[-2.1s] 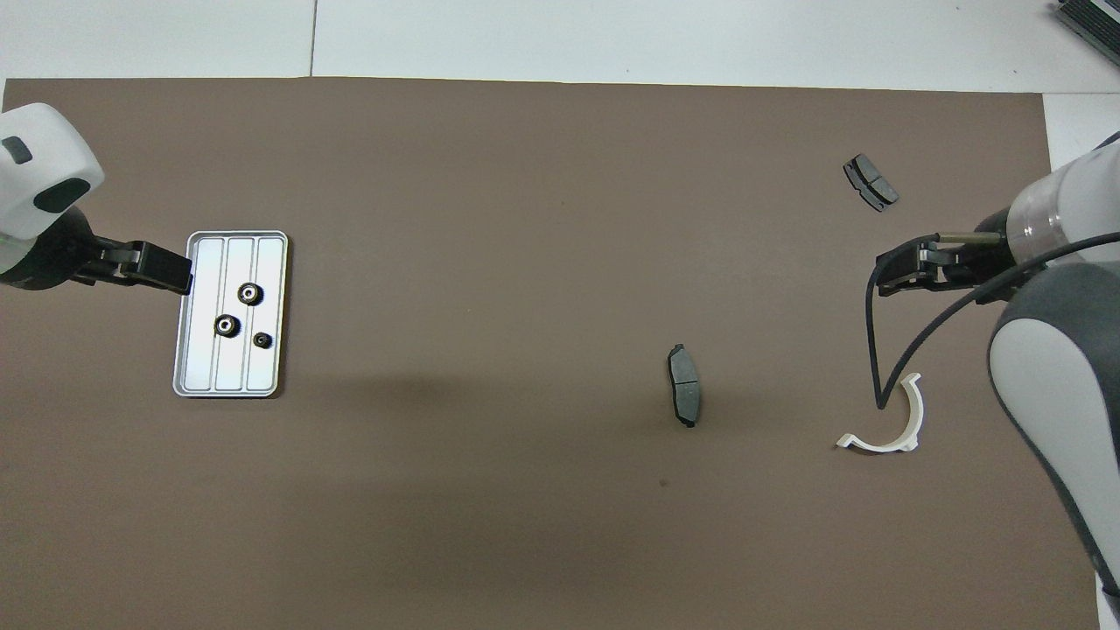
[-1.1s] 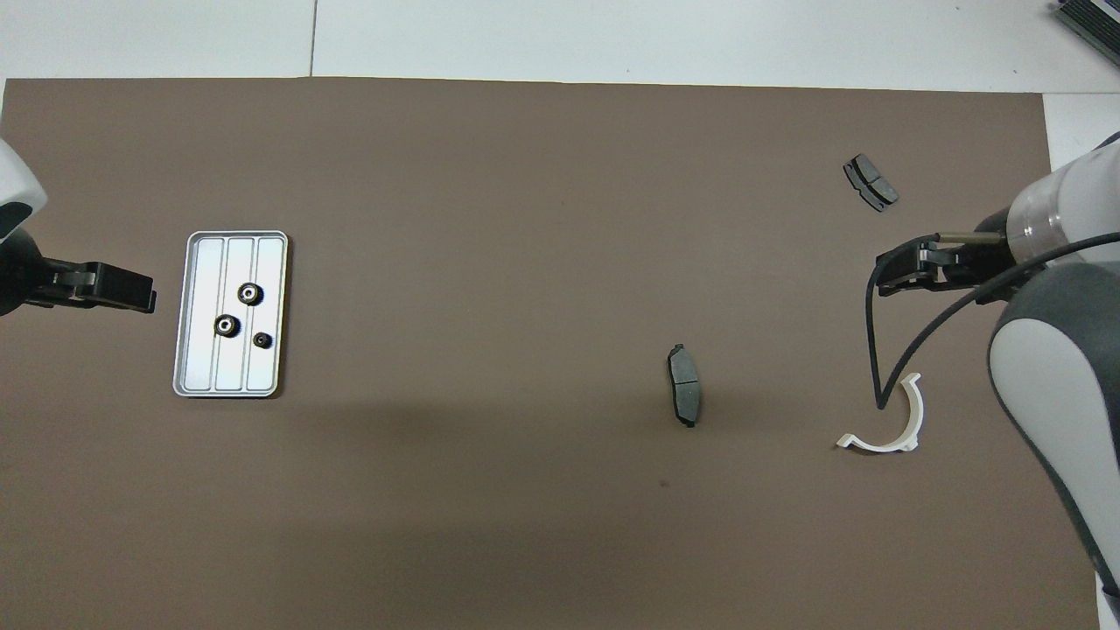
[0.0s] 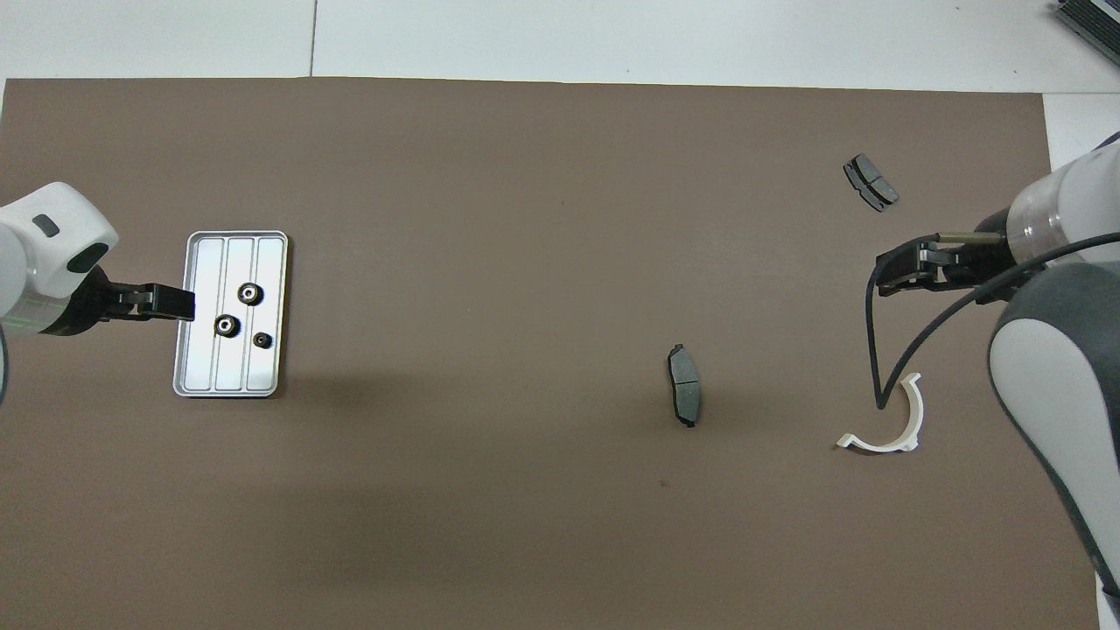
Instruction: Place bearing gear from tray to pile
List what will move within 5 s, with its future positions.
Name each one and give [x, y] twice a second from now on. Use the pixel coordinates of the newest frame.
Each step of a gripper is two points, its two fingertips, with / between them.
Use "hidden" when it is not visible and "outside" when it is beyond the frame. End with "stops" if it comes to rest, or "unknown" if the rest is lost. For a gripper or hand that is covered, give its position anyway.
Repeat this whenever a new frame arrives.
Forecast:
black bearing gear with silver centre: [226, 326] [226, 326] [226, 326] [226, 326] [226, 326] [226, 326] [226, 326] [228, 320] [235, 310] [465, 324] [521, 356]
robot's left gripper: [186, 308]/[106, 308] [205, 319]/[148, 322] [212, 325]/[164, 329] [231, 317]/[185, 321] [240, 317]/[196, 321] [242, 324]/[205, 327] [238, 326]/[212, 328] [236, 323]/[214, 324] [319, 293]/[297, 299] [473, 333]/[452, 341] [531, 347]/[491, 360]

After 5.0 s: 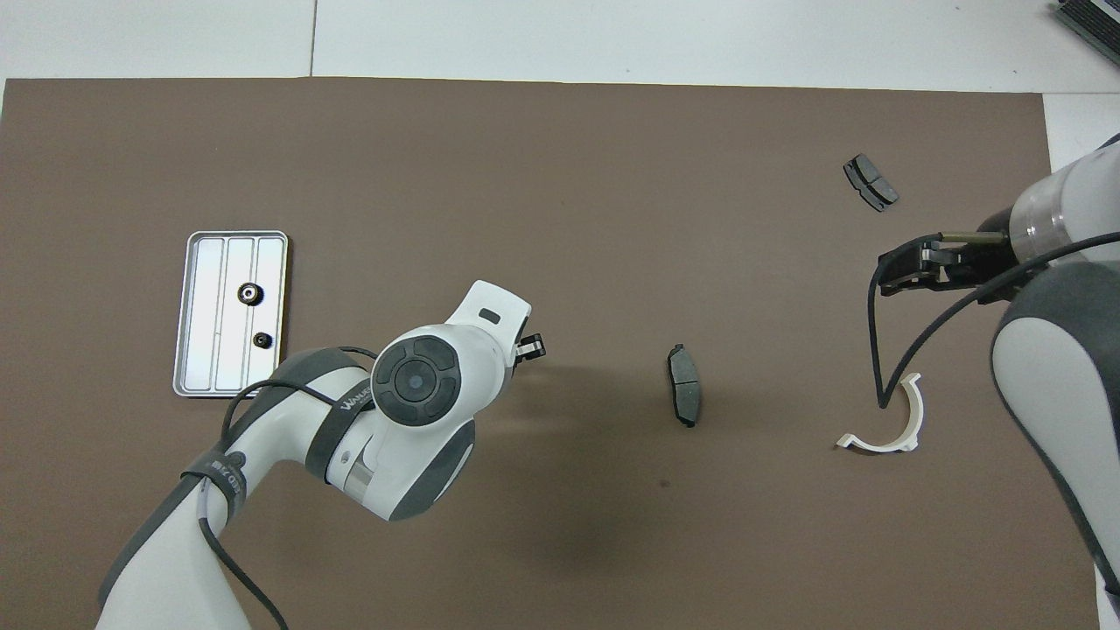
robot's left gripper: [530, 348]/[491, 360] [496, 290]/[438, 317] [315, 229]/[246, 257] [179, 286]/[94, 299] [179, 294]/[92, 305] [179, 291]/[93, 302] [183, 296]/[98, 307] [189, 297]/[109, 309] [222, 308]/[158, 318] [242, 287]/[197, 296] [262, 279]/[223, 287]
robot's right gripper: [978, 292]/[888, 285] [950, 279]/[862, 273] [779, 293]/[703, 286] [627, 330]/[558, 322] [559, 361]/[493, 358] [538, 361]/[478, 362] [538, 362]/[496, 364] [529, 359]/[507, 360] [614, 304]/[590, 302] [782, 292]/[757, 291] [884, 303]/[861, 303]

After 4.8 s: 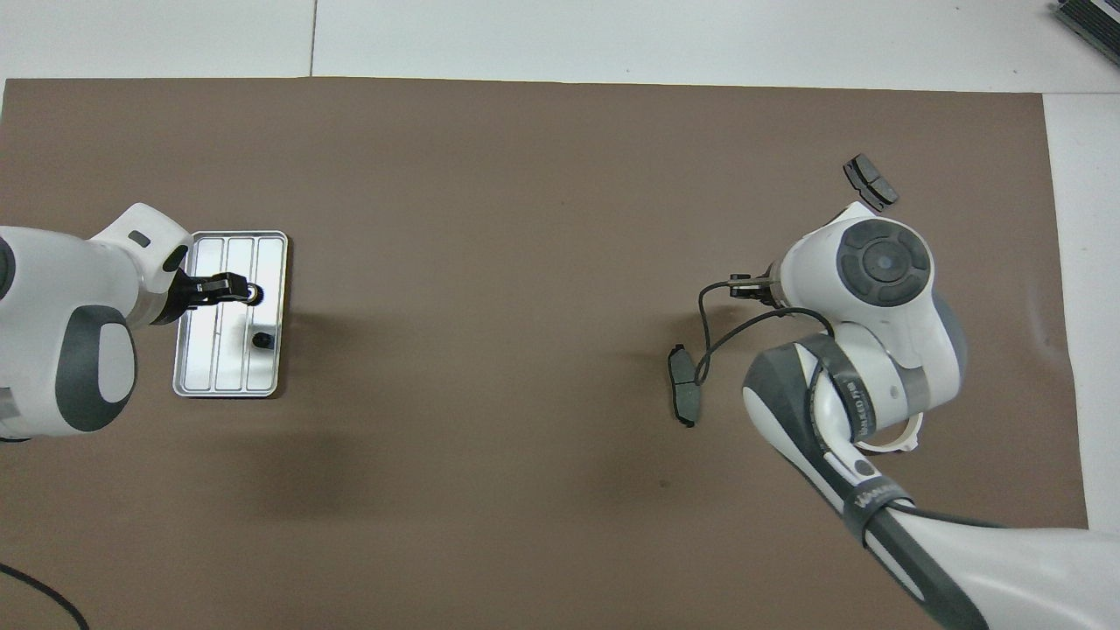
black bearing gear with silver centre: [250, 294] [250, 294] [254, 295] [342, 300] [443, 316] [496, 337] [516, 348] [516, 348] hidden hidden hidden
robot's left gripper: [260, 280]/[218, 289] [260, 280]/[227, 286] [259, 284]/[237, 288] [357, 276]/[337, 284] [491, 319]/[471, 327] [531, 310]/[478, 335] [378, 245]/[315, 282] [213, 274]/[133, 297] [172, 275]/[80, 293] [189, 268]/[102, 284] [219, 283]/[143, 298]
robot's right gripper: [850, 294]/[827, 295] [904, 303]/[881, 303] [895, 302]/[869, 302] [910, 286]/[848, 288] [932, 266]/[863, 269] [844, 277]/[769, 271] [685, 302]/[614, 291] [584, 330]/[518, 325] [541, 340]/[486, 340] [536, 345]/[497, 345] [535, 342]/[513, 342]

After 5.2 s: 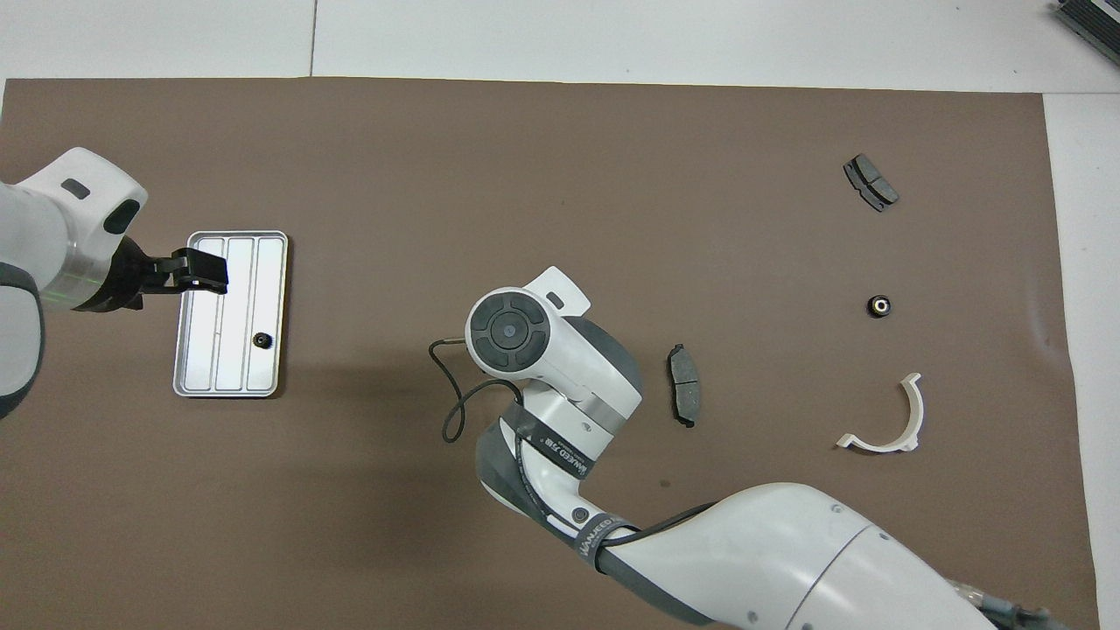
small black bearing gear: [263, 340] [263, 340] [263, 340] [263, 340] [263, 339] [266, 338] [269, 332] [273, 320] [317, 303] [418, 325] [481, 345]
robot's left gripper: [232, 301]/[167, 314] [231, 326]/[197, 334] [233, 325]/[202, 339] [255, 328]/[230, 346] [274, 314]/[252, 336] [277, 314]/[256, 335] [272, 318]/[260, 329] [277, 291]/[265, 302] [421, 313]/[407, 320] [492, 323]/[463, 335] [455, 282]/[408, 306]
robot's right gripper: [564, 314]/[542, 312] [721, 288]/[697, 286] [791, 313]/[767, 313] [811, 319]/[771, 322] [863, 282]/[793, 284] [911, 242]/[831, 236] [969, 225]/[881, 214] [1010, 236]/[916, 222] [1013, 260]/[916, 249] [990, 278]/[900, 266] [970, 282]/[881, 273]

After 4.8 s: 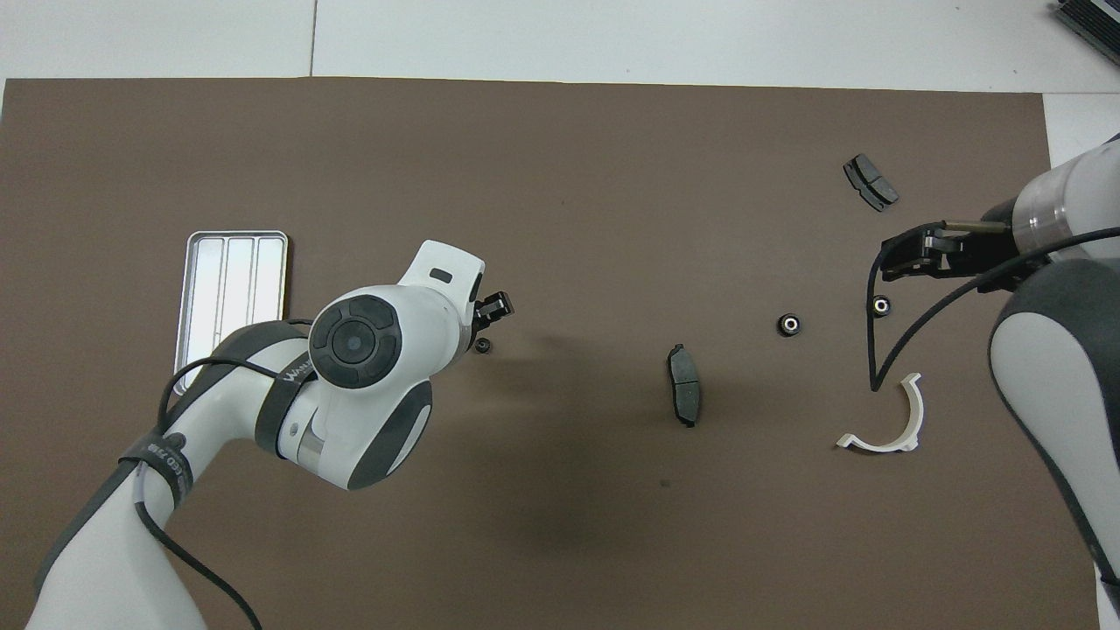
small black bearing gear: [481, 345] [481, 345] [481, 345] [481, 345] hidden hidden hidden hidden hidden [619, 315] hidden
robot's left gripper: [489, 305]/[443, 326] [330, 246]/[277, 271] [202, 268]/[142, 284] [171, 275]/[104, 288] [179, 269]/[101, 276] stops
robot's right gripper: [979, 281]/[890, 271] [880, 283]/[796, 279] [692, 302]/[621, 294] [584, 330]/[518, 324] [517, 353]/[456, 351] [504, 345]/[461, 345] [501, 346]/[468, 346] [492, 345]/[475, 345] [495, 338]/[480, 338] [590, 294]/[574, 292] [744, 251]/[729, 249]

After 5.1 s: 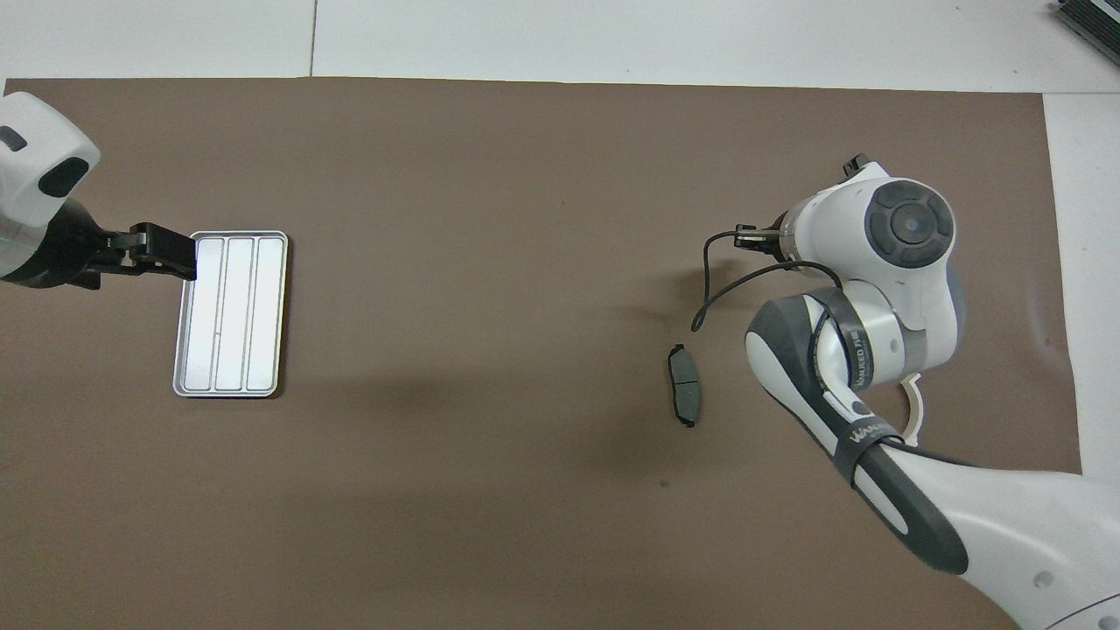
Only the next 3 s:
robot's right gripper: [773, 246]/[757, 244] [814, 235]/[788, 231] [869, 223]/[803, 214] [952, 260]/[869, 250] [1033, 284]/[935, 274] [1066, 306]/[964, 295] [1056, 304]/[958, 294]

